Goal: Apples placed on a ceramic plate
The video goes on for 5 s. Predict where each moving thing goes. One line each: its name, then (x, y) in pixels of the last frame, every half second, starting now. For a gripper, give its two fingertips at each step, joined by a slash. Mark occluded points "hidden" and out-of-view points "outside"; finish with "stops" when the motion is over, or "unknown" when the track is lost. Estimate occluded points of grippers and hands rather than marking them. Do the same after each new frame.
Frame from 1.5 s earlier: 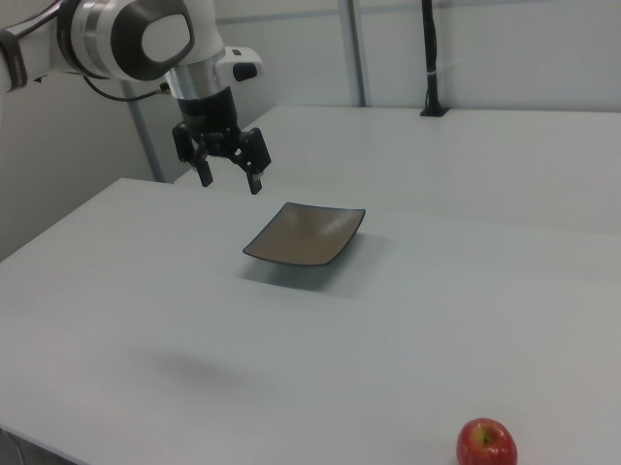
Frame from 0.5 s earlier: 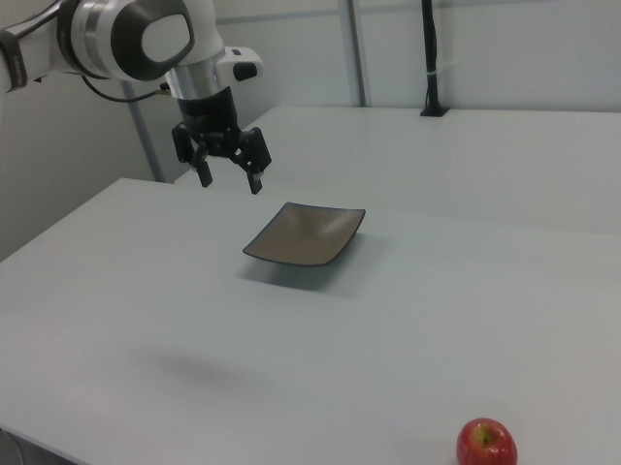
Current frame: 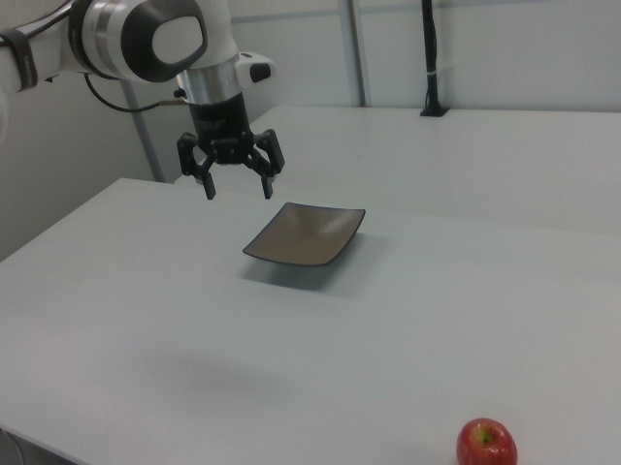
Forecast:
red apple: (486, 447) (486, 447) (486, 447) (486, 447) (486, 447) (486, 447) (486, 447) (485, 448) (483, 448) (433, 388) (366, 309)
gripper: (268, 197)/(215, 198) (281, 197)/(227, 200) (328, 196)/(270, 201) (422, 238)/(356, 244) (497, 312)/(430, 314) (504, 380)/(436, 379) (516, 432)/(449, 436) (515, 447)/(451, 453) (512, 451)/(460, 457) (509, 433)/(455, 437) (411, 307)/(360, 311)

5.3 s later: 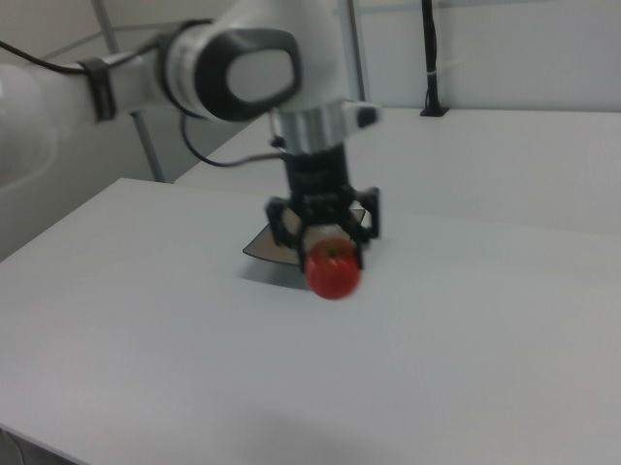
red apple: (333, 268) (274, 236) (276, 225) (292, 220) (303, 223) (307, 230) stops
gripper: (360, 267)/(310, 271) (291, 234)/(249, 232) (296, 211)/(264, 204) (314, 214)/(291, 203) (312, 231)/(295, 219) (313, 236)/(296, 223) (312, 241)/(295, 228) (312, 241)/(294, 227) (317, 244)/(295, 231) (314, 221)/(291, 207) (289, 174)/(267, 158)

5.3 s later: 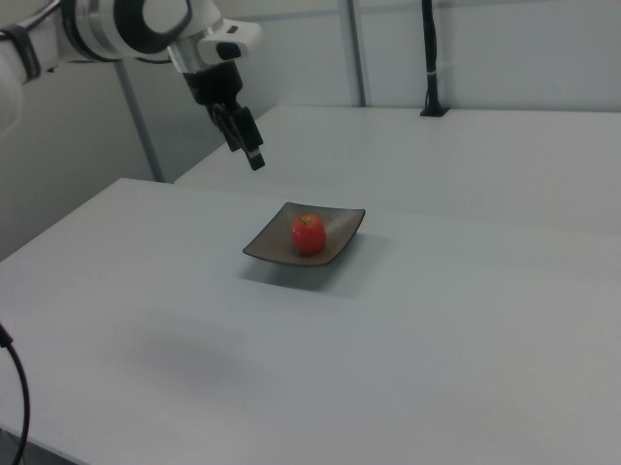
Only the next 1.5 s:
gripper: (260, 168)/(240, 151) (225, 184)/(199, 169) (231, 194)/(190, 186) (241, 192)/(198, 183)

